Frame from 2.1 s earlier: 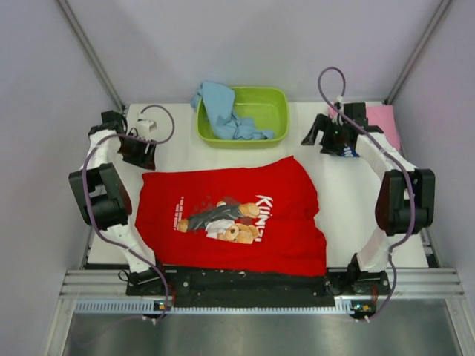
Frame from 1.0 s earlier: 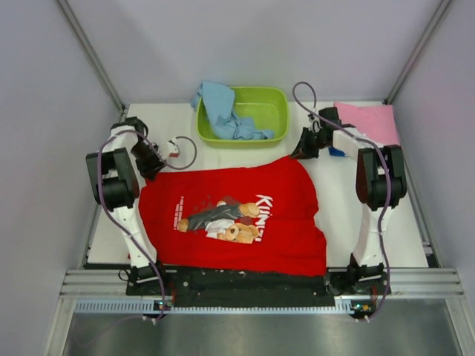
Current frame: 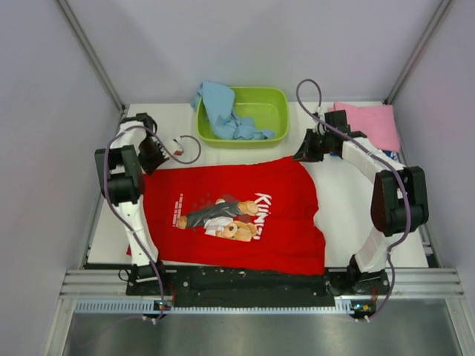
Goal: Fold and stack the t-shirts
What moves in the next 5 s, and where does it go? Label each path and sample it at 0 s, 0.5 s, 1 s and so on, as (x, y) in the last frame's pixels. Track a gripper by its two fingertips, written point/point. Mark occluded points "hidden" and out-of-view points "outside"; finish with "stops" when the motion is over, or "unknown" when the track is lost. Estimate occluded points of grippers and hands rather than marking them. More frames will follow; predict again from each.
red t-shirt with teddy bear print: (232, 217) (230, 225) (233, 234) stops
robot's left gripper: (150, 176)/(150, 176) (146, 184)/(146, 184) (141, 211)/(141, 211) (137, 215)/(139, 225) (154, 212)/(156, 226) (159, 211)/(163, 224) (155, 226)/(158, 237) (156, 215)/(161, 229) (156, 224)/(157, 228) (157, 212)/(157, 212) (164, 210)/(168, 221)
robot's right gripper: (293, 160)/(293, 160) (292, 189)/(293, 189) (305, 226)/(305, 226) (306, 225)/(306, 226) (306, 225)/(307, 225) (307, 225)/(307, 225) (307, 222)/(307, 222) (306, 221)/(307, 221) (307, 221)/(307, 221) (305, 217)/(306, 218) (305, 207)/(305, 207)

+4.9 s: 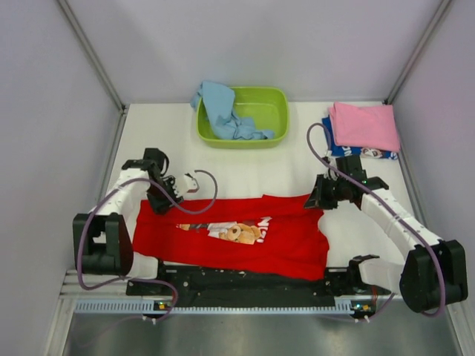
robot's left gripper: (163, 206)/(165, 214) (168, 218)/(171, 230) (168, 225)/(170, 237) (168, 227)/(168, 228) (168, 207)/(168, 207) (163, 187)/(163, 187) (167, 162)/(167, 162) (160, 214)/(160, 215) (154, 232)/(154, 233) (152, 220)/(152, 226) (185, 180)/(187, 194)
robot's right gripper: (305, 206)/(305, 206) (306, 210)/(307, 210) (306, 212)/(307, 212) (306, 212)/(307, 212) (310, 211)/(311, 212) (304, 232)/(305, 232) (307, 229)/(307, 229) (305, 239)/(306, 239) (304, 247)/(304, 247) (302, 255)/(312, 259) (304, 225)/(317, 229)

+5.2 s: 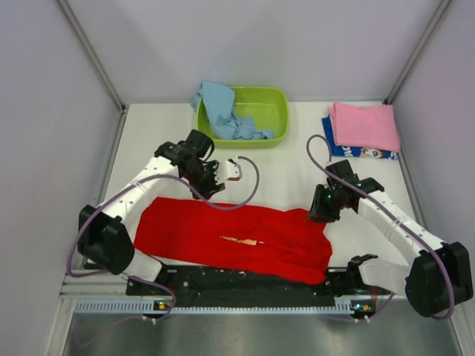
red t-shirt with teddy bear print: (235, 239) (240, 229) (245, 218) (249, 210) (251, 209) (250, 210) (249, 211) (250, 207) (253, 200) stops
robot's left gripper: (207, 189)/(209, 198) (197, 208)/(199, 214) (170, 204)/(173, 209) (158, 219)/(162, 224) (172, 211)/(174, 215) (175, 243)/(175, 244) (189, 208)/(191, 212) (169, 221)/(172, 225) (176, 231)/(179, 235) (175, 226)/(181, 237) (170, 220)/(180, 229)
robot's right gripper: (308, 219)/(313, 220) (318, 210)/(319, 211) (317, 157)/(319, 157) (306, 190)/(307, 190) (314, 191)/(315, 191) (320, 187)/(320, 187) (321, 177)/(322, 177) (319, 180)/(320, 180) (313, 158)/(313, 158) (309, 149)/(316, 150) (239, 211)/(243, 193)

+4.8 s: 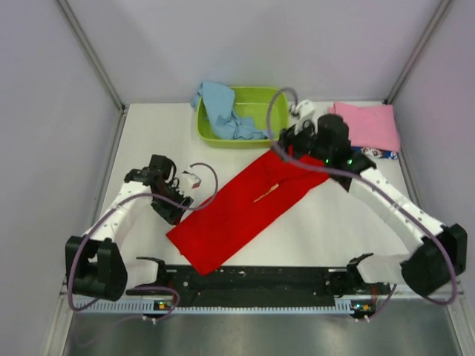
red t-shirt with teddy bear print: (255, 199) (255, 199) (255, 199) (255, 198) (270, 184) (276, 180) (282, 180) stops
robot's left gripper: (169, 215)/(179, 224) (171, 231)/(180, 239) (171, 231)/(180, 238) (176, 235)/(176, 235) (205, 190)/(205, 190) (237, 170)/(237, 170) (244, 168)/(246, 171) (241, 145)/(246, 154) (232, 184)/(233, 194) (228, 196)/(229, 205) (225, 184)/(225, 199)
robot's right gripper: (272, 147)/(284, 139) (215, 269)/(210, 252) (206, 276)/(201, 264) (207, 268)/(207, 267) (242, 219)/(242, 218) (276, 194)/(276, 194) (286, 193)/(287, 192) (312, 178)/(319, 176) (258, 184)/(258, 183) (263, 162)/(264, 162) (281, 160)/(284, 159)

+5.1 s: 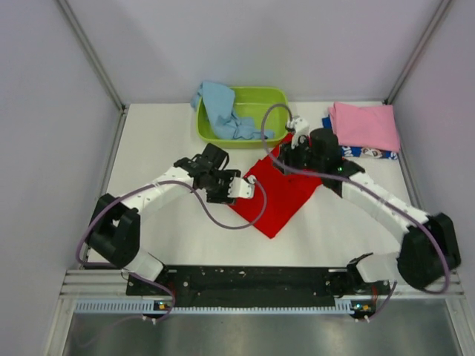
red t-shirt with teddy bear print: (283, 180) (283, 181) (278, 188) (270, 201) (269, 204) (268, 213) (273, 216) (285, 210) (289, 210) (292, 209) (293, 208)
robot's left gripper: (228, 185)/(225, 200) (230, 194)/(227, 204) (216, 215)/(216, 215) (210, 233)/(210, 233) (208, 237)/(208, 237) (206, 237)/(206, 237) (236, 194)/(236, 194) (273, 169)/(273, 169) (287, 171)/(287, 171) (286, 171)/(287, 173) (277, 152)/(283, 165)
robot's right gripper: (272, 164)/(280, 158) (271, 214)/(278, 197) (276, 249)/(275, 231) (262, 270)/(257, 253) (254, 270)/(254, 269) (259, 274)/(259, 273) (295, 222)/(296, 222) (320, 211)/(320, 211) (331, 209)/(332, 210) (335, 202)/(336, 203) (340, 184)/(351, 189)

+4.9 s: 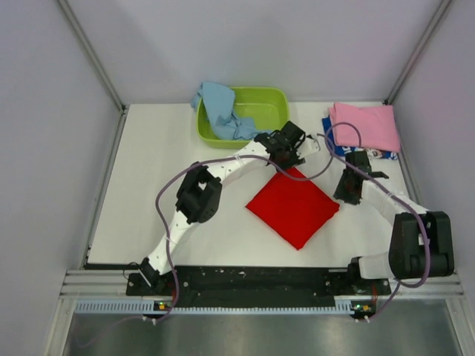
red t-shirt with teddy bear print: (293, 208) (293, 208) (289, 202) (288, 200) (287, 200) (279, 196) (275, 193) (272, 193) (282, 191) (299, 183) (317, 161)
robot's left gripper: (279, 154)/(283, 166) (273, 165)/(278, 175) (250, 203)/(254, 212) (249, 165)/(258, 176) (261, 165)/(272, 174) (256, 173)/(256, 173) (248, 174)/(248, 174) (248, 172)/(248, 172) (240, 166)/(247, 173) (225, 153)/(236, 164) (210, 153)/(222, 166)
robot's right gripper: (338, 197)/(346, 200) (330, 197)/(332, 199) (325, 190)/(327, 191) (318, 175)/(329, 179) (311, 184)/(322, 189) (302, 176)/(318, 184) (293, 168)/(304, 176) (292, 176)/(293, 177) (300, 172)/(300, 172) (320, 162)/(320, 162) (333, 135)/(334, 135)

